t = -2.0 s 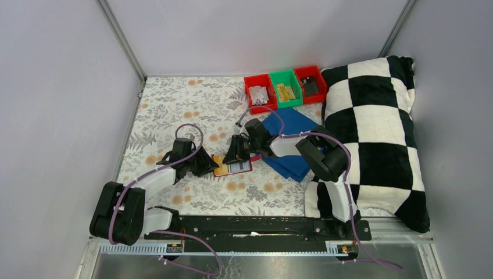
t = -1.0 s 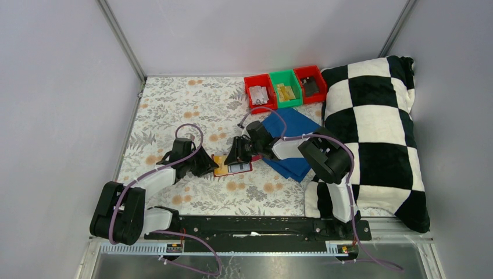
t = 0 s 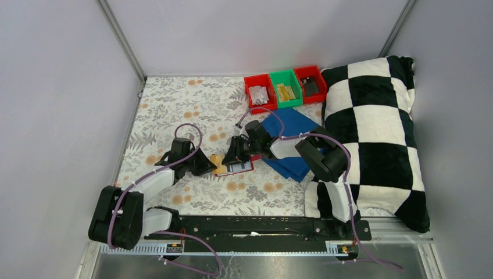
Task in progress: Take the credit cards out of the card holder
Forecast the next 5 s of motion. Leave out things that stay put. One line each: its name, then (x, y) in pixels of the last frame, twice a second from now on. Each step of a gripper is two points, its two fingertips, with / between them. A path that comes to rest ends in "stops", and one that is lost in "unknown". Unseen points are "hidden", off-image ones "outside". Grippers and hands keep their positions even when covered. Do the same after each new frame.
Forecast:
gold credit card: (219, 164) (216, 155) (221, 149) (239, 134) (262, 111) (286, 88) (291, 86) (289, 85) (287, 88) (284, 92) hidden
robot's left gripper: (215, 167)/(216, 167) (211, 162)/(211, 162) (220, 152)/(220, 152) (223, 147)/(223, 147) (218, 151)/(227, 145) (207, 145)/(219, 140) (206, 147)/(220, 142) (210, 147)/(223, 141) (213, 146)/(225, 140) (213, 146)/(226, 140) (215, 150)/(227, 143)
robot's right gripper: (222, 163)/(225, 164) (221, 163)/(226, 164) (229, 143)/(233, 148) (228, 143)/(228, 145) (230, 143)/(230, 143) (283, 89)/(283, 89) (296, 84)/(296, 84) (286, 86)/(286, 86) (285, 89)/(285, 89) (278, 84)/(288, 84) (265, 89)/(277, 87)

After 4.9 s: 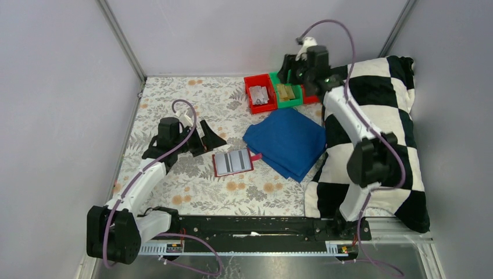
robot's left gripper: (213, 148)/(226, 142) (217, 158)/(228, 149) (213, 163)/(225, 152) (213, 168)/(225, 157) (213, 167)/(225, 156) (213, 168)/(225, 156) (214, 168)/(226, 157) (213, 167)/(225, 155) (200, 157)/(211, 144) (208, 159)/(219, 149) (218, 158)/(225, 151)
robot's right gripper: (277, 76)/(289, 75) (245, 164)/(253, 163) (237, 160)/(245, 160) (237, 159)/(246, 159) (238, 156)/(248, 157) (239, 157)/(248, 158) (234, 158)/(242, 159) (228, 155)/(235, 157) (214, 159)/(221, 161) (235, 155)/(240, 156) (233, 159)/(235, 160)

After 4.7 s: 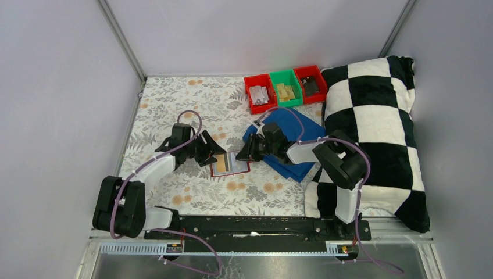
robot's left gripper: (217, 159)/(225, 151) (218, 160)/(225, 153) (218, 159)/(225, 153) (218, 159)/(225, 152) (217, 163)/(225, 156) (215, 167)/(220, 163) (216, 166)/(216, 166) (216, 166)/(216, 166) (216, 166)/(216, 166) (216, 166)/(216, 166) (211, 164)/(215, 161)
robot's right gripper: (236, 158)/(238, 158) (230, 161)/(232, 162) stops

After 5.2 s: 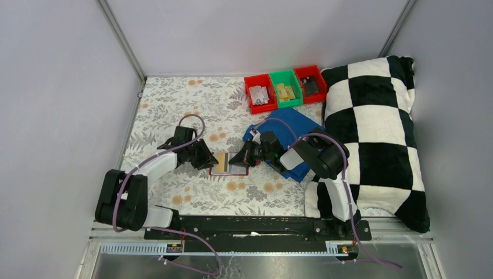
red card holder: (230, 164) (230, 164) (231, 163) (234, 163) stops
robot's left gripper: (214, 165)/(218, 162) (216, 163)/(218, 162) (217, 162)/(217, 162) (218, 162)/(218, 162) (216, 165)/(216, 165) (213, 167)/(213, 167) (220, 160)/(222, 159) (226, 163)/(232, 160) (229, 164)/(235, 161) (240, 160)/(245, 157) (243, 158)/(248, 155)
robot's right gripper: (229, 162)/(229, 162) (229, 162)/(230, 163) (230, 161)/(232, 162) (232, 162)/(232, 162) (238, 161)/(238, 161) (241, 164)/(241, 164) (244, 160)/(246, 161) (252, 158)/(256, 159) (253, 160)/(259, 161) (248, 156)/(254, 158) (256, 157)/(263, 159)

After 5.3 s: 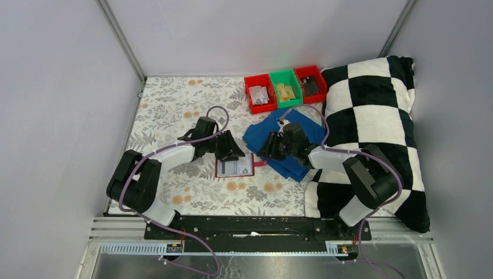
robot's left gripper: (239, 158)/(245, 155) (235, 162)/(240, 159) (234, 164)/(239, 161) (235, 165)/(236, 164) (232, 164)/(232, 164) (231, 160)/(231, 160) (230, 162)/(233, 160) stops
robot's right gripper: (257, 154)/(263, 155) (251, 162)/(252, 162) (248, 162)/(248, 162) (247, 161)/(247, 161) (247, 161)/(248, 161) (247, 159)/(248, 160) (246, 161)/(247, 162) (247, 161)/(249, 161) (246, 162)/(248, 162) (242, 164)/(242, 164) (241, 164)/(241, 164)

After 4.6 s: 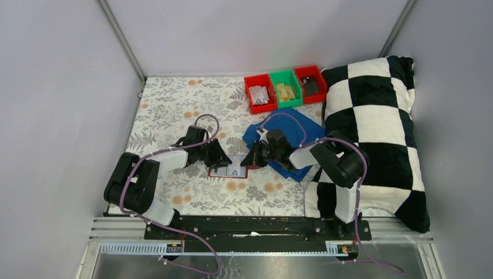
robot's left gripper: (228, 164)/(231, 162) (227, 164)/(231, 162) (215, 163)/(223, 158) (213, 162)/(222, 157) (212, 164)/(222, 159) (220, 161)/(228, 156) (233, 160)/(239, 155) (227, 159)/(234, 154) (223, 162)/(230, 157) stops
robot's right gripper: (241, 164)/(241, 164) (241, 164)/(241, 164) (245, 161)/(248, 162) (245, 161)/(249, 162) (245, 161)/(249, 162) (245, 160)/(249, 161) (245, 160)/(249, 161) (250, 158)/(255, 159) (240, 161)/(244, 162) stops

